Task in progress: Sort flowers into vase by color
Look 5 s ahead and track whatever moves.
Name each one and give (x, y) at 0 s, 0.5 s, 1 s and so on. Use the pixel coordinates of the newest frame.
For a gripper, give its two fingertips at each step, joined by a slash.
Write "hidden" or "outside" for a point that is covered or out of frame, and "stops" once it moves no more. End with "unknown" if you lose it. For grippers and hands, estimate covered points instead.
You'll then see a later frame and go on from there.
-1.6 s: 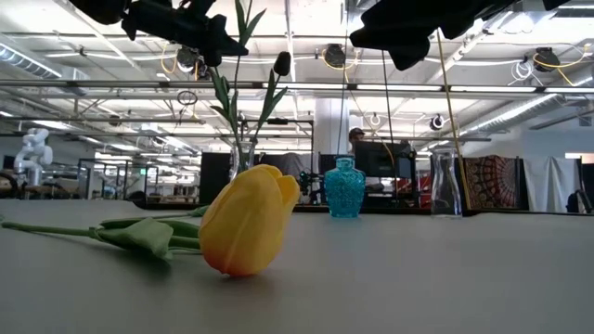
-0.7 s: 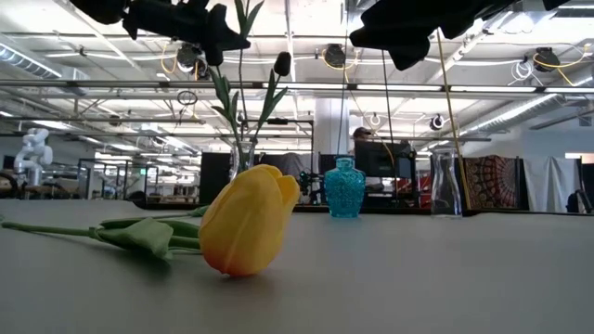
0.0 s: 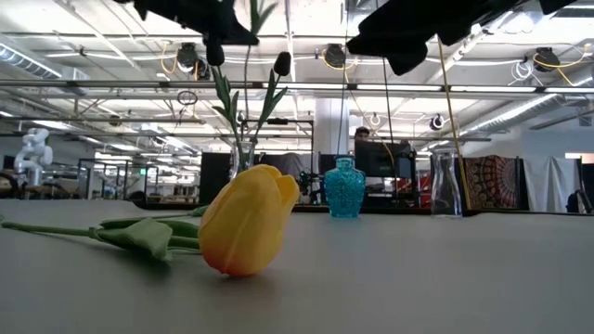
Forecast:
dark purple tulip: (251, 40) (257, 46) (263, 53) (267, 51) (273, 58) (276, 59) (276, 123) (280, 121) stops
robot's left gripper: (256, 42)/(256, 41) (263, 54)/(264, 54) (260, 62)/(260, 63) (267, 62)/(267, 62) (270, 69)/(271, 69) (268, 71)/(270, 71) (269, 70)/(272, 71) (264, 55)/(267, 56) (234, 24)/(236, 23) (190, 51)/(191, 49) (156, 92)/(159, 90)

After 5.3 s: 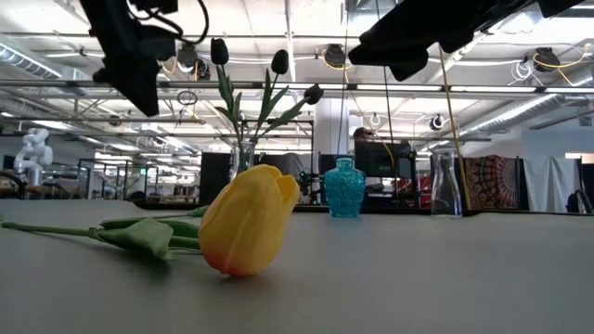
robot's left gripper: (151, 115)/(155, 113) (181, 140)/(187, 139) (178, 179)/(184, 179) (149, 186)/(156, 187) (140, 186)/(148, 187) (168, 181)/(176, 180) (166, 180)/(174, 179) (143, 204)/(151, 205) (145, 205)/(154, 205) (143, 210)/(152, 211) (139, 218)/(147, 220)

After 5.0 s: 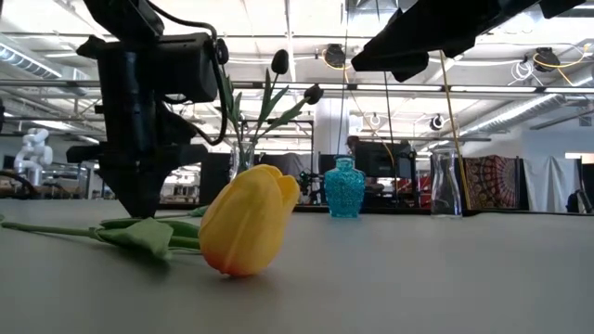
yellow tulip: (193, 213) (197, 214) (162, 213) (131, 212) (148, 208) (171, 188) (213, 104) (254, 20) (267, 19) (286, 9) (291, 9)
robot's left gripper: (139, 218)/(147, 220) (141, 221)/(142, 221) (111, 220)/(111, 220) (62, 215)/(62, 215) outside (38, 177)/(38, 177) (154, 100)/(154, 100) (216, 49)/(216, 49) (279, 4)/(279, 4) outside outside
robot's right gripper: (364, 54)/(353, 66) (364, 53)/(353, 65) (364, 53)/(353, 65) (368, 61)/(357, 72) (357, 38)/(347, 52) (339, 21)/(332, 36) (339, 10)/(332, 26) outside outside outside outside

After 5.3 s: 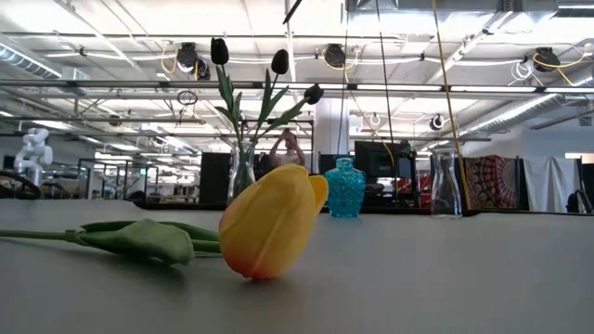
yellow tulip: (294, 8) (299, 14) (342, 30) (389, 26) (433, 32) (447, 42) (451, 48) (444, 62) (432, 85) (427, 109) (424, 123)
robot's left gripper: outside outside outside (202, 14)/(206, 14) (164, 47)/(169, 50) (155, 75)/(160, 77) (156, 81)/(161, 83) (157, 81)/(163, 83) (157, 81)/(163, 83) (156, 85)/(162, 86) (155, 86)/(161, 87)
robot's right gripper: outside outside outside outside outside (448, 10)/(448, 10) (450, 36)/(451, 36) (438, 67)/(438, 67) (426, 90)/(427, 90) (421, 94)/(429, 95) (433, 83)/(446, 88)

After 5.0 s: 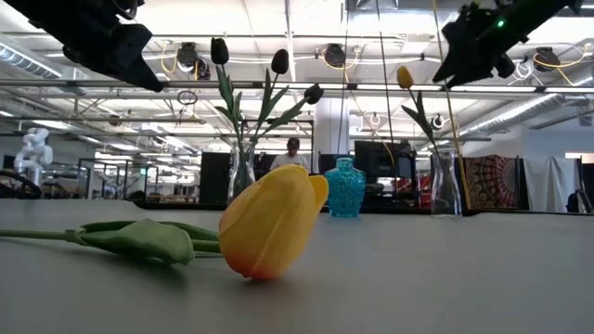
yellow tulip: (197, 233) (197, 233) (197, 233) (197, 233) (197, 233) (197, 233) (198, 233) (211, 232) (227, 155) (232, 63) (232, 40)
robot's left gripper: (155, 86)/(161, 87) (145, 118)/(142, 120) (151, 73)/(135, 65) (115, 150)/(91, 143) (95, 185)/(63, 181) (100, 215)/(68, 214) (97, 248)/(64, 251) (84, 247)/(81, 248) (158, 177)/(158, 177) (234, 56)/(234, 56) outside
robot's right gripper: (433, 83)/(446, 88) (430, 59)/(437, 71) (421, 58)/(424, 72) (419, 46)/(418, 63) (415, 45)/(414, 63) (406, 63)/(406, 78) (402, 67)/(402, 83) (400, 62)/(400, 78) (399, 60)/(399, 76) (400, 61)/(399, 77) (388, 3)/(381, 24)

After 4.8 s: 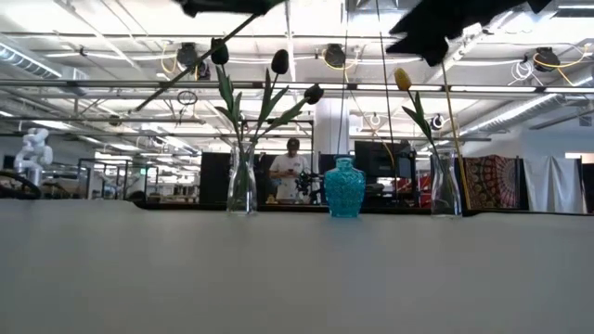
yellow tulip: (225, 40) (244, 39) (252, 35) (265, 34) (285, 36) (297, 36) (309, 35) (311, 38) (310, 41) (310, 41) hidden
robot's left gripper: (264, 10)/(265, 10) outside outside outside outside outside outside outside outside outside outside
robot's right gripper: (389, 36)/(387, 53) outside outside outside outside outside outside outside outside outside outside

